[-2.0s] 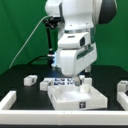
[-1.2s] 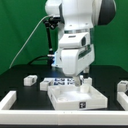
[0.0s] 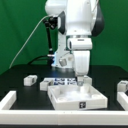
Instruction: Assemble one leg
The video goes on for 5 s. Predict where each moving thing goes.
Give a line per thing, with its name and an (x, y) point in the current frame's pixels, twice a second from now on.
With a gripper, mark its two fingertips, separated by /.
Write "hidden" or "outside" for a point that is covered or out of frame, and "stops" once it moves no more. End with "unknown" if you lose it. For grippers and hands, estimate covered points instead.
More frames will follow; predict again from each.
white square tabletop: (76, 97) (76, 97) (76, 97) (76, 97) (72, 96) (73, 96) (80, 96) (92, 99) (93, 100) (96, 103) (98, 104)
gripper: (79, 86)/(77, 82) (74, 87)/(72, 82) (72, 91)/(69, 86) (72, 92)/(69, 88) (70, 90)/(70, 90) (70, 90)/(70, 90) (75, 91)/(75, 90) (89, 92)/(88, 91) (88, 93)/(87, 93) (91, 96)/(91, 95) (95, 97)/(95, 96)

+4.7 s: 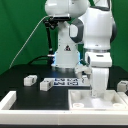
gripper: (94, 96)/(93, 96) (95, 97)/(94, 95) (96, 100)/(93, 93) (97, 96)/(94, 90) (100, 79)/(100, 76) (97, 80)/(103, 76) (99, 79)/(115, 78) (105, 79)/(122, 79) (111, 78)/(127, 79) (114, 79)/outside (109, 79)/(126, 80)

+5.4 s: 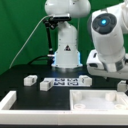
white table leg with tags: (123, 86) (123, 86) (123, 86) (124, 87) (122, 85) (116, 79) (109, 74) (107, 72) (110, 72) (114, 73) (120, 80)
gripper: (109, 81)/(126, 83) (115, 83)/outside (117, 84)/outside (122, 85)/outside (120, 84)/(127, 85) (109, 71)/(116, 71) (106, 76)/(114, 76) (98, 69)/(107, 69) (103, 73)/(112, 72) (108, 74)/(117, 73) (116, 81)/(126, 80)

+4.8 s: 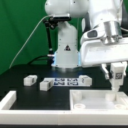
white table leg with tags: (117, 76) (126, 86) (124, 89) (122, 93) (123, 94) stops
gripper: (111, 78)/(120, 77) (120, 88)/outside (118, 91)/outside (116, 95)/(125, 94) (116, 97)/(126, 96) (110, 98)/outside (110, 96)/outside (114, 81)/outside (113, 85)/outside (114, 86)/outside (114, 92)/outside

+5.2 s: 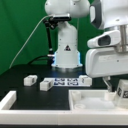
white table leg with tags: (123, 95) (124, 95) (123, 95) (119, 94) (118, 94) (120, 94) (123, 94) (124, 95) stops
gripper: (114, 92)/outside (119, 91)/outside (116, 91)/(127, 90) (114, 91)/(124, 90) (113, 90)/(119, 91) (117, 89)/(119, 90) (123, 90)/(124, 91) (111, 89)/(120, 91) (108, 91)/outside (110, 94)/outside (112, 95)/outside

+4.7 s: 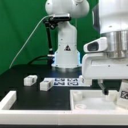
white table leg with tags: (124, 95) (124, 95) (124, 95) (121, 94) (121, 94) (121, 94) (122, 95) (123, 95) (123, 95) (122, 95) (121, 95)
gripper: (109, 95)/outside (112, 95)/outside (116, 95)/outside (116, 95)/(127, 96) (118, 96)/(127, 97) (122, 95)/(126, 97) (116, 94)/outside (109, 94)/outside (109, 96)/outside (113, 96)/(127, 96) (115, 96)/(126, 96)

